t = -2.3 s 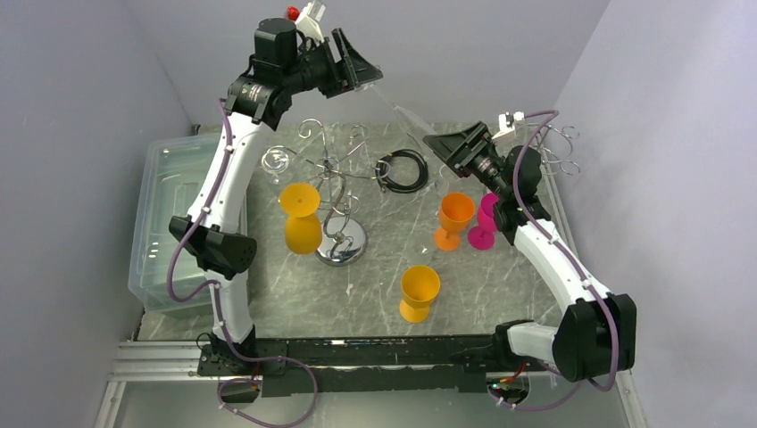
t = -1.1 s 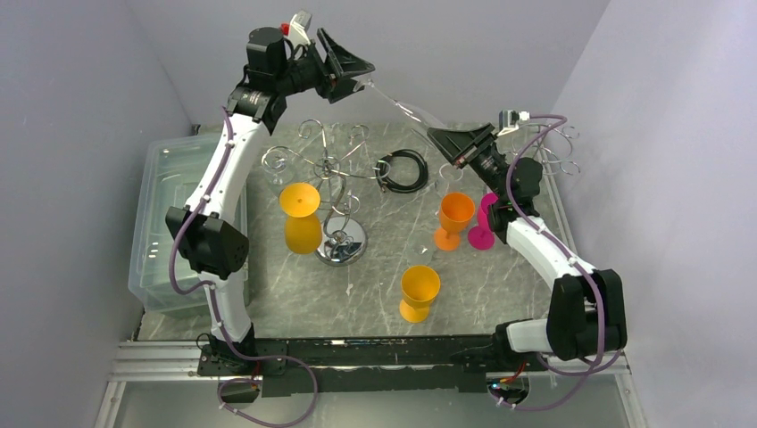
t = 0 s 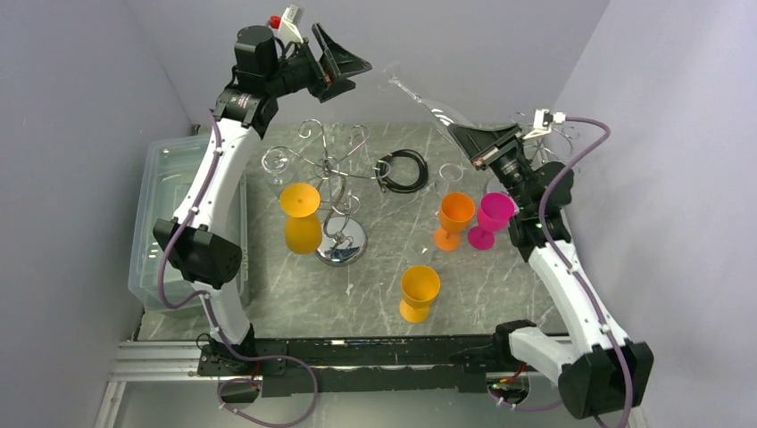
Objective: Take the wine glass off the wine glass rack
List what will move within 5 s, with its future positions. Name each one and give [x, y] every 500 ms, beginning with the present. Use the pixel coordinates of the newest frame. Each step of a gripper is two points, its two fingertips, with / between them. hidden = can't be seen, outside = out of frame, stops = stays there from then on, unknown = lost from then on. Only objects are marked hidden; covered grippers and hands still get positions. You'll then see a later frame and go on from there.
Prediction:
clear champagne flute: [435, 110] [478, 132] [506, 193] [496, 237] [486, 261] [478, 255] [471, 251] stops
robot's left gripper: [355, 84]/[370, 67] [337, 83]/[358, 73] [336, 100]/[359, 93] [336, 106]/[360, 101] [335, 114]/[360, 109] [332, 113]/[357, 111] [332, 119]/[358, 118] [334, 121]/[360, 120] [329, 123]/[357, 122] [304, 123]/[337, 124] [252, 144]/[294, 142]
robot's right gripper: [451, 125]/[451, 125] [492, 146]/[493, 147] [519, 210]/[520, 211] [503, 259]/[505, 259] [490, 259]/[491, 260] [481, 246]/[482, 247] [468, 238]/[475, 240] [462, 226]/[475, 229] [466, 223]/[479, 227] [457, 186]/[485, 196] [426, 148]/[459, 160]

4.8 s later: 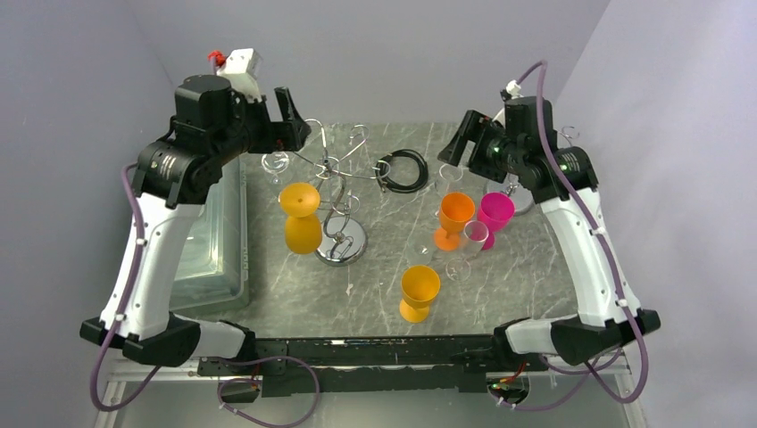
robot's left gripper: [270, 129]/[309, 129] [254, 161]/[297, 162] [253, 165]/[294, 166] [260, 163]/[294, 163] [262, 164]/[293, 164] [264, 164]/[289, 164] [262, 161]/[287, 162] [260, 156]/[285, 156] [263, 147]/[288, 148] [270, 146]/[295, 149] [274, 152]/[299, 156]
robot's right gripper: [440, 156]/[469, 167] [422, 142]/[454, 153] stops

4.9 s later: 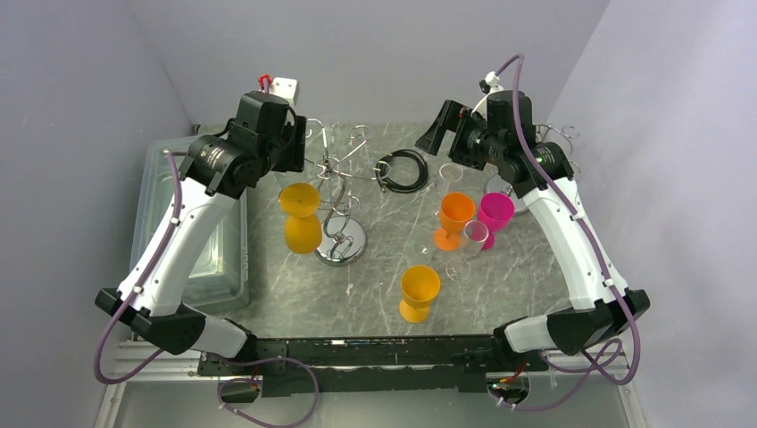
clear wine glass: [289, 170] [289, 179] [290, 185] [292, 190] [289, 195] [287, 198] [287, 200] [283, 205] [276, 215] [267, 229] [260, 242]
robot's left gripper: [274, 152]/[299, 155] [270, 157]/[295, 161] [274, 161]/[298, 165] [276, 165]/[300, 171] [272, 172]/[296, 178] [274, 173]/[298, 179] [273, 177]/[297, 183] [268, 182]/[292, 188] [257, 191]/[282, 197] [246, 210]/[271, 215] [236, 222]/[261, 226]
robot's right gripper: [418, 143]/[449, 154] [416, 146]/[447, 157] [415, 149]/[446, 160] [412, 152]/[443, 162] [407, 160]/[439, 169] [407, 163]/[438, 171] [397, 168]/[429, 174] [389, 174]/[421, 177] [357, 206]/[391, 193] [329, 254]/[363, 231] [285, 290]/[317, 260]

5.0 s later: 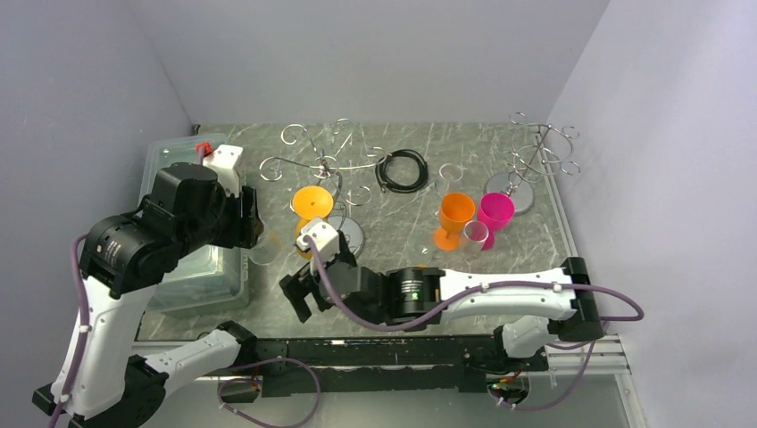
clear wine glass: [260, 242] hidden hidden hidden hidden hidden hidden hidden [255, 261] [265, 271] [284, 289]
robot's left gripper: [236, 222]/[261, 226] [231, 231]/[257, 235] [231, 234]/[256, 238] [228, 236]/[254, 240] [225, 234]/[251, 238] [226, 232]/[252, 236] [228, 231]/[254, 234] [224, 226]/[257, 229] [210, 199]/[254, 203] [196, 171]/[240, 178] [198, 192]/[242, 192]
robot's right gripper: [285, 290]/[318, 260] [256, 285]/[292, 253] [239, 282]/[274, 249] [227, 273]/[263, 241] [227, 268]/[261, 239] [234, 257]/[267, 231] [240, 253]/[270, 230] [243, 256]/[271, 232] [245, 262]/[272, 238] [241, 242]/[268, 224] [265, 280]/[290, 261]

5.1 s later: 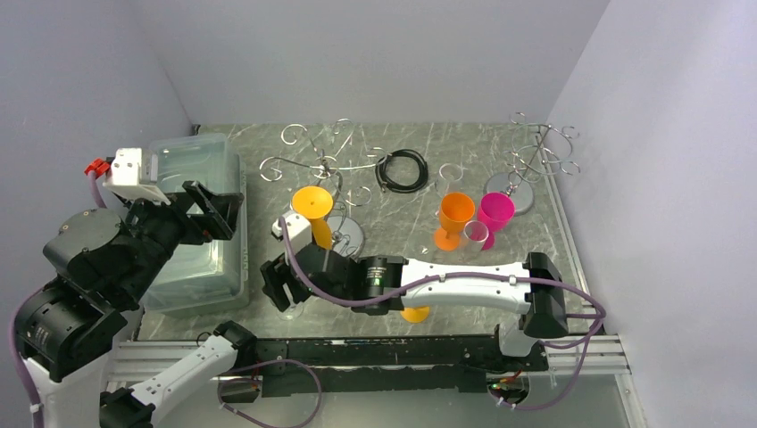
clear wine glass: [287, 292] hidden hidden hidden hidden [414, 239] hidden hidden hidden hidden hidden
robot's left gripper: [198, 192]/[242, 192] [202, 194]/[245, 193] [209, 192]/[253, 191] [218, 189]/[260, 187] [225, 182]/[267, 181] [240, 169]/[284, 170] [247, 160]/[290, 162] stops
robot's right gripper: [265, 287]/[290, 266] [271, 281]/[295, 259] [293, 279]/[318, 258] [332, 274]/[356, 256] [374, 224]/[401, 216] [385, 207]/[411, 202] [386, 210]/[411, 205] [388, 218]/[412, 213] stops

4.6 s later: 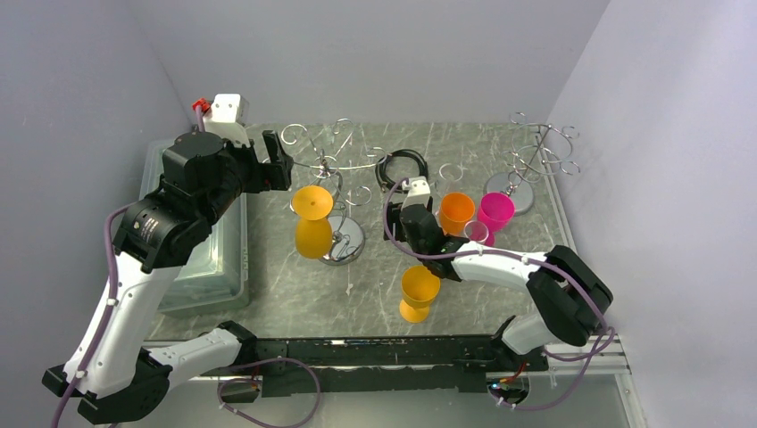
robot's left gripper: [248, 158]/[291, 159] [249, 157]/[292, 159] [250, 157]/[293, 159] [254, 159]/[297, 161] [255, 159]/[298, 161] [262, 154]/[304, 156] [258, 142]/[301, 145] stops
robot's right gripper: [385, 219]/[409, 215] [387, 220]/[411, 215] [386, 221]/[409, 216] [384, 222]/[408, 217] [383, 219]/[407, 213] [389, 206]/[413, 201] [388, 202]/[411, 197] [384, 200]/[406, 196] [382, 200]/[407, 195] [383, 196]/[410, 190] [386, 191]/[413, 186]

